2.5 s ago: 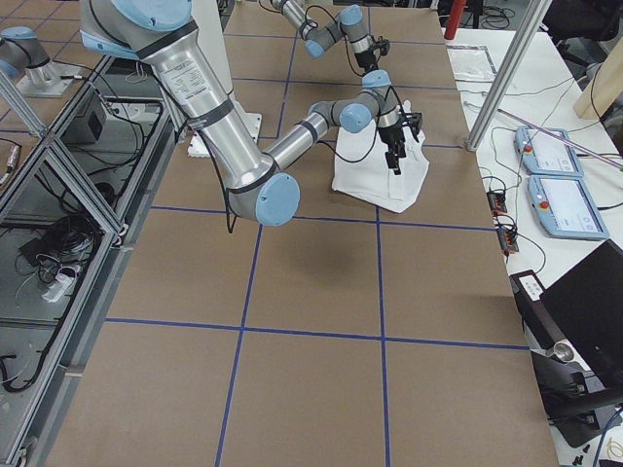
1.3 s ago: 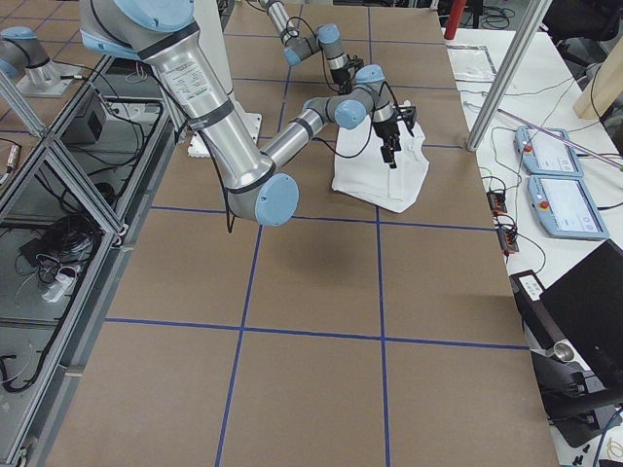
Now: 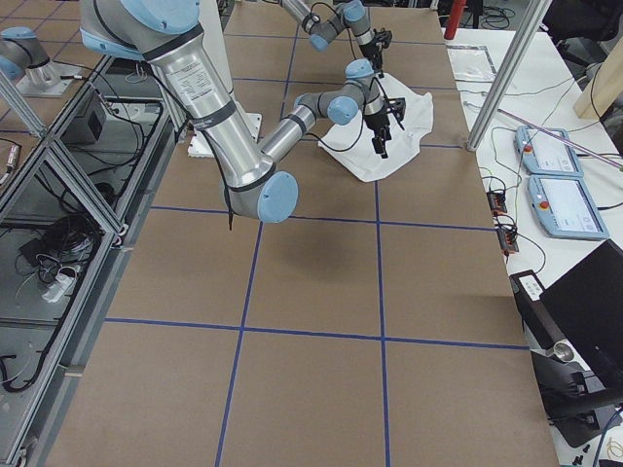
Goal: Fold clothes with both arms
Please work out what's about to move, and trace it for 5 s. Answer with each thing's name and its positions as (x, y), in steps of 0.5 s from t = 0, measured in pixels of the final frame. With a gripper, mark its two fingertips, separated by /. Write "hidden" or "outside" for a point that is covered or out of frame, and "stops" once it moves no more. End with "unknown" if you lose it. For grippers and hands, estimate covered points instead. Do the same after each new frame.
white shirt: (378, 128) (384, 122) (391, 116) (392, 115) (392, 115) (392, 115) (392, 115) (384, 118) (374, 123) (366, 127) (362, 128)
robot's left gripper: (381, 80)/(381, 80) (408, 72)/(408, 73) (417, 69)/(415, 75) (411, 63)/(407, 74) stops
robot's right gripper: (389, 141)/(385, 158) (383, 134)/(379, 151) (375, 129)/(369, 146) (364, 132)/(356, 145) (354, 137)/(346, 149) (351, 141)/(345, 150) (350, 147)/(349, 149) (353, 154)/(353, 154) (327, 146)/(327, 146) (301, 134)/(301, 134) (313, 128)/(309, 136)

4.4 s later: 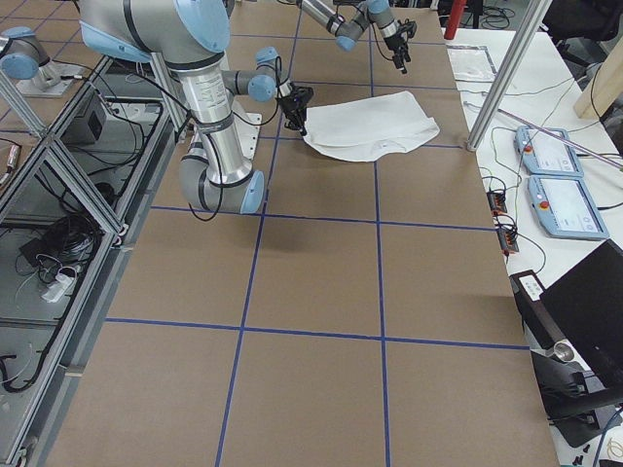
robot's left gripper: (408, 64)/(405, 75) (408, 64)/(404, 74) (407, 65)/(403, 75) (401, 65)/(396, 74) (396, 63)/(391, 72) stops
robot's right gripper: (305, 135)/(305, 136) (307, 130)/(303, 136) (335, 122)/(331, 136) (367, 117)/(365, 129) (389, 117)/(387, 129) (395, 122)/(395, 133) (392, 129)/(393, 139) (397, 133)/(401, 141) (409, 145)/(415, 151) (408, 138)/(413, 146) (383, 126)/(385, 136)

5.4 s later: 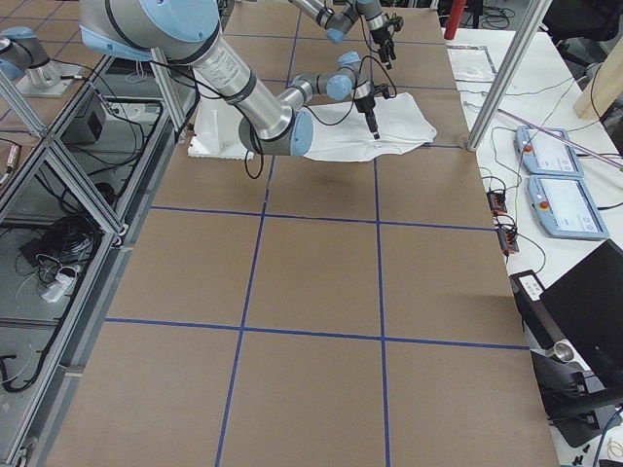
robot's left gripper: (394, 62)/(389, 70) (394, 62)/(389, 70) (394, 62)/(389, 70) (392, 61)/(388, 68) (375, 61)/(372, 66) (370, 63)/(366, 67) stops
robot's right gripper: (376, 130)/(377, 139) (373, 138)/(376, 144) (378, 154)/(385, 157) (384, 147)/(391, 157) (367, 134)/(369, 148) (350, 131)/(351, 142) (346, 138)/(347, 145) (347, 141)/(347, 141) (352, 147)/(352, 147) (350, 157)/(351, 161) (345, 147)/(348, 158)

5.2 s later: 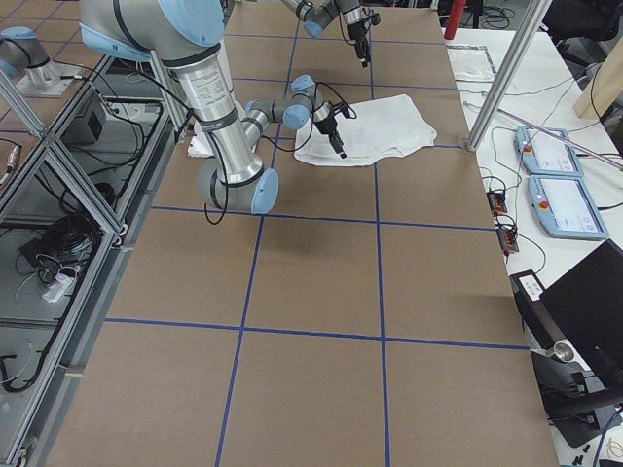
robot's left gripper: (369, 64)/(365, 69) (369, 64)/(365, 69) (367, 66)/(364, 70) (349, 76)/(349, 79) (321, 94)/(324, 98) (304, 108)/(309, 112) (301, 113)/(305, 117) (302, 117)/(304, 119) stops
robot's right gripper: (342, 147)/(345, 158) (334, 156)/(337, 166) (327, 155)/(330, 167) (323, 138)/(325, 155) (322, 138)/(323, 158) (323, 138)/(323, 159) (323, 138)/(323, 159) (323, 139)/(323, 160) (324, 141)/(323, 162) (328, 144)/(322, 163) (324, 150)/(316, 166)

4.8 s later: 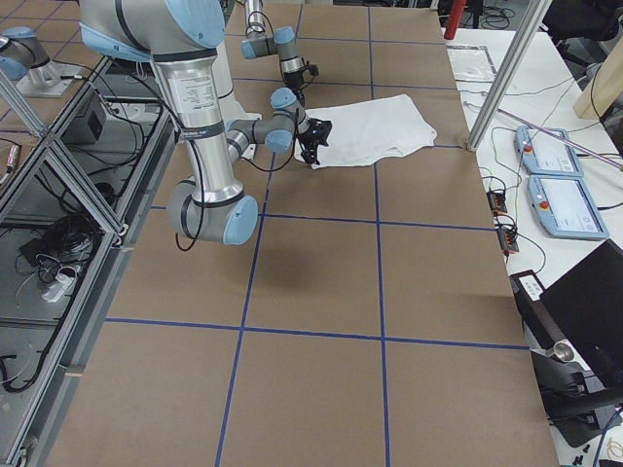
robot's left gripper: (303, 118)/(303, 118) (304, 117)/(304, 117) (304, 117)/(305, 117) (305, 117)/(305, 117) (305, 117)/(305, 117) (305, 117)/(305, 117) (301, 104)/(302, 104) (298, 84)/(298, 84) (322, 78)/(322, 78) (358, 77)/(358, 77) (374, 91)/(374, 91)
robot's right gripper: (326, 147)/(319, 164) (321, 151)/(312, 166) (320, 150)/(311, 164) (322, 148)/(314, 162) (323, 150)/(318, 157) (322, 152)/(321, 152) (313, 135)/(312, 136) (297, 119)/(296, 120) (310, 113)/(309, 114) (348, 106)/(347, 107) (379, 115)/(379, 116)

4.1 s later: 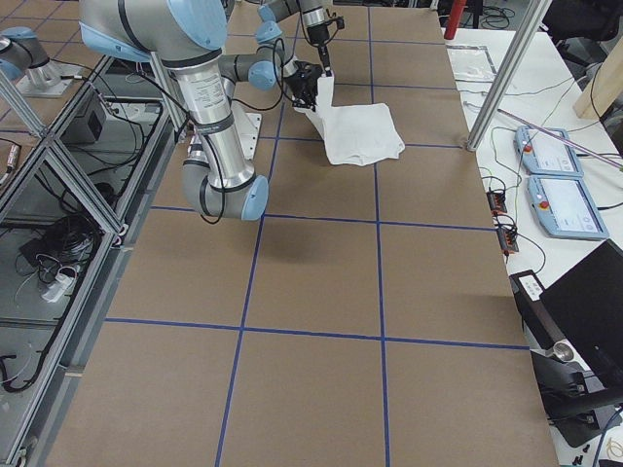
white shirt: (352, 128) (358, 130) (364, 132) (367, 133) stops
robot's left gripper: (329, 78)/(329, 78) (362, 79)/(362, 79) (375, 93)/(375, 94) (378, 100)/(379, 100) (385, 82)/(385, 89) (386, 73)/(384, 83) (385, 72)/(383, 82) (382, 69)/(380, 78) stops
robot's right gripper: (316, 111)/(315, 112) (355, 106)/(354, 107) (381, 117)/(381, 118) (386, 126)/(385, 127) (388, 115)/(381, 128) (377, 116)/(370, 131) (381, 132)/(375, 145) (407, 157)/(401, 167) (415, 142)/(409, 154) (413, 128)/(404, 141) (407, 128)/(398, 140)

